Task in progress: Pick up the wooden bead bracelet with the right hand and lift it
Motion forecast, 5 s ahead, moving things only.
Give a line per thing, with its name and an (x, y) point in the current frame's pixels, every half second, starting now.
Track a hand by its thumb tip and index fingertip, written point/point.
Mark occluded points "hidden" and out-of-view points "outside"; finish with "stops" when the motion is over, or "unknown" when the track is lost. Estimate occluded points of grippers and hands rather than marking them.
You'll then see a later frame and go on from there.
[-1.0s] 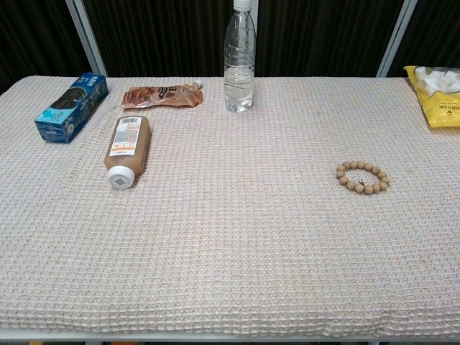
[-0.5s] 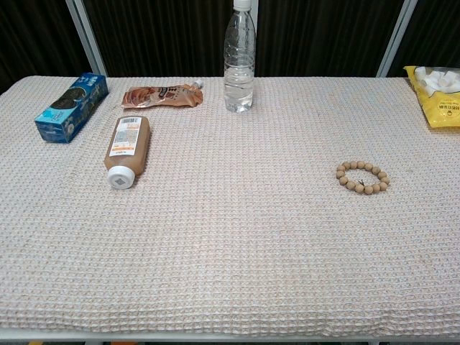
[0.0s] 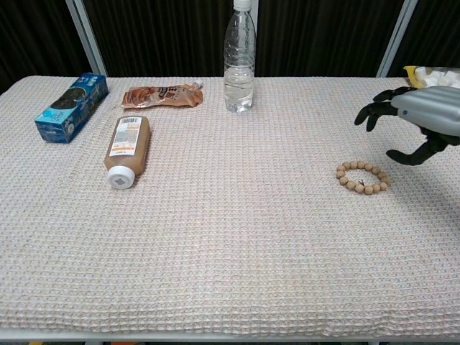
wooden bead bracelet: (363, 178) (363, 178) (363, 178) (373, 172) (377, 150) (380, 122) (377, 93) (340, 88) (365, 69) (363, 80) (372, 80)
right robot hand: (387, 153)/(356, 123) (356, 173)/(334, 152) (348, 174)/(336, 164) (362, 159)/(354, 151) (387, 129)/(380, 127) (400, 100)/(388, 108) (413, 80)/(375, 68) (404, 40)/(335, 65) (382, 37)/(353, 56) (387, 37)/(361, 62) (396, 45)/(372, 60)

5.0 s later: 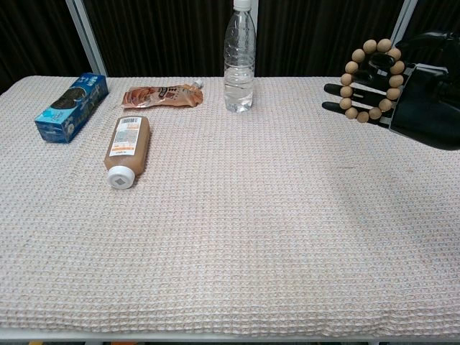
wooden bead bracelet: (372, 80) (386, 74) (387, 75) (384, 80) (383, 88) (393, 76) (398, 60) (393, 57) (387, 68) (388, 85) (355, 150)
right robot hand: (396, 45)/(372, 60) (410, 42)/(383, 52) (415, 55)/(385, 50) (410, 63)/(367, 58) (408, 61)/(376, 68) (418, 50)/(392, 53) (430, 40)/(399, 37) (425, 40)/(379, 32) (436, 32)/(372, 44) (426, 56)/(369, 72) (371, 133)/(350, 100)

